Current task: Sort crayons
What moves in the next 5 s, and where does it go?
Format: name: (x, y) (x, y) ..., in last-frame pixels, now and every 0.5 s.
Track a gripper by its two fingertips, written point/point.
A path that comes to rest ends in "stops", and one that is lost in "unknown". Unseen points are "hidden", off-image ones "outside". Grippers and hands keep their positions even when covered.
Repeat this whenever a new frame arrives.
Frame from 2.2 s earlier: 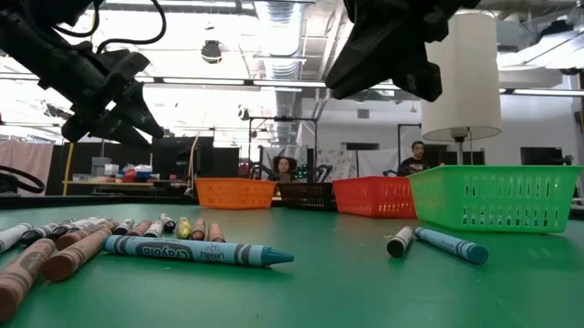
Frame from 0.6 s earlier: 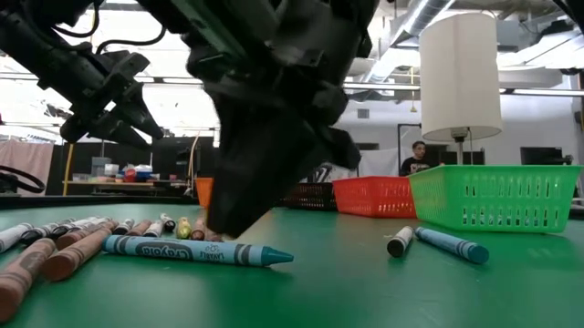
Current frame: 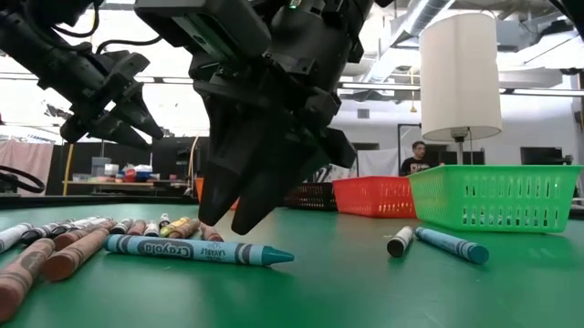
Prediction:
brown crayon: (210, 233) (210, 233) (239, 234) (268, 233) (278, 231) (279, 219) (280, 176) (284, 172) (295, 166) (302, 155) (312, 167)
robot's right gripper: (205, 218)/(234, 226) (204, 221)/(231, 229) (226, 230)/(251, 235) (264, 239)/(284, 240) (275, 239)/(278, 239) (269, 212)/(270, 212) (278, 177)/(278, 177) (283, 171)/(283, 171) (299, 169)/(299, 169) (299, 147)/(299, 147) (313, 166)/(313, 166)

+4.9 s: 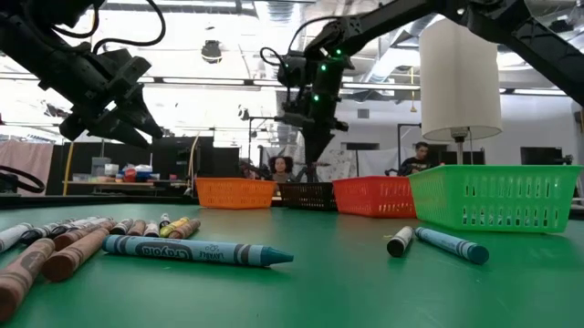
brown crayon: (311, 164) (314, 176) hidden hidden hidden hidden hidden hidden hidden hidden hidden
robot's right gripper: (310, 162)/(311, 162) (311, 176)/(311, 176) (320, 190)/(321, 190) (319, 190)/(322, 190) (317, 178)/(320, 178) (284, 133)/(287, 134) (246, 81)/(248, 85) (225, 14)/(228, 23) (244, 149)/(247, 152) (203, 172)/(215, 185) (185, 223)/(198, 234)

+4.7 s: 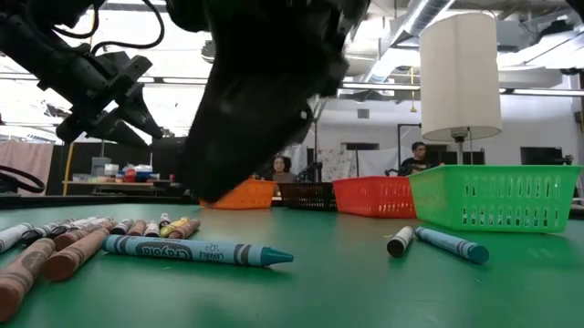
teal crayon: (196, 251) (197, 255) (199, 251) (198, 240) (195, 239) (193, 239) (195, 239) (198, 239) (216, 237) (255, 175) (298, 81)
brown crayon: (185, 230) (185, 230) (185, 230) (185, 230) (185, 230) (185, 230) (185, 230) (190, 229) (196, 228) (214, 226) (239, 226)
yellow crayon: (174, 227) (174, 227) (174, 227) (174, 227) (174, 227) (174, 227) (174, 227) (175, 227) (179, 227) (185, 227) (189, 227)
robot's right gripper: (188, 185)/(202, 198) (200, 232)/(211, 241) (232, 245)/(241, 251) (245, 233)/(244, 231) (240, 217)/(233, 213) (223, 210)/(214, 205) (227, 232)/(217, 224) (232, 243)/(225, 238) (246, 245)/(246, 245) (267, 180)/(267, 180) (324, 91)/(324, 91)

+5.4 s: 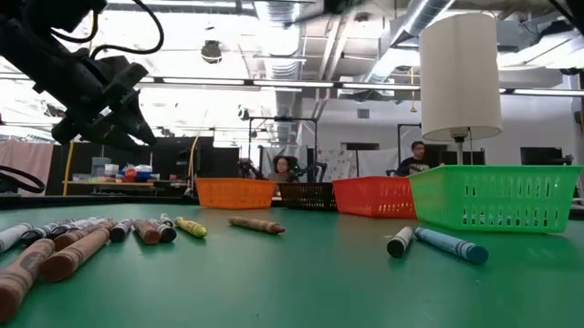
teal crayon: (330, 9) hidden hidden (454, 156) (464, 170) (474, 186) hidden hidden hidden hidden hidden
brown crayon: (256, 225) (275, 224) (291, 223) (305, 223) (310, 222) stops
robot's right gripper: (338, 15)/(338, 16) outside (449, 58)/(449, 58) (455, 137)/(455, 137) (470, 173)/(470, 173) (466, 172)/(473, 175) (442, 144)/(447, 148) (383, 86)/(385, 92) (364, 166)/(367, 168) (326, 184)/(330, 184) (305, 187)/(320, 188)

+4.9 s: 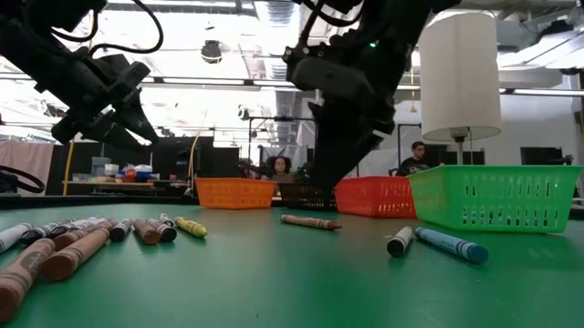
brown crayon: (310, 222) (310, 222) (318, 221) (317, 219) (311, 189) (306, 163) (304, 149) (311, 157) (316, 174) stops
robot's right gripper: (313, 186)/(325, 186) (301, 209)/(317, 207) (313, 231)/(324, 228) (321, 230)/(321, 230) (311, 196)/(311, 196) (300, 147)/(301, 147) (305, 146)/(305, 146) (311, 154)/(311, 154) (316, 171)/(316, 171) (316, 176)/(316, 176) (316, 176)/(318, 176)

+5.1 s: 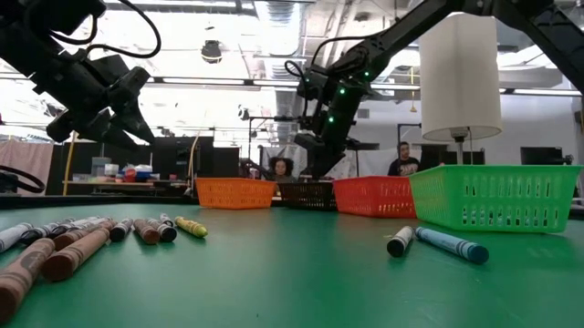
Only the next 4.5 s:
robot's right gripper: (316, 176)/(318, 176) (322, 192)/(323, 192) (321, 204)/(324, 204) (315, 190)/(319, 190) (324, 147)/(327, 148) (339, 64)/(337, 67) (403, 82)/(390, 85) (388, 156)/(371, 154) (390, 208)/(369, 204) (401, 210)/(378, 206)

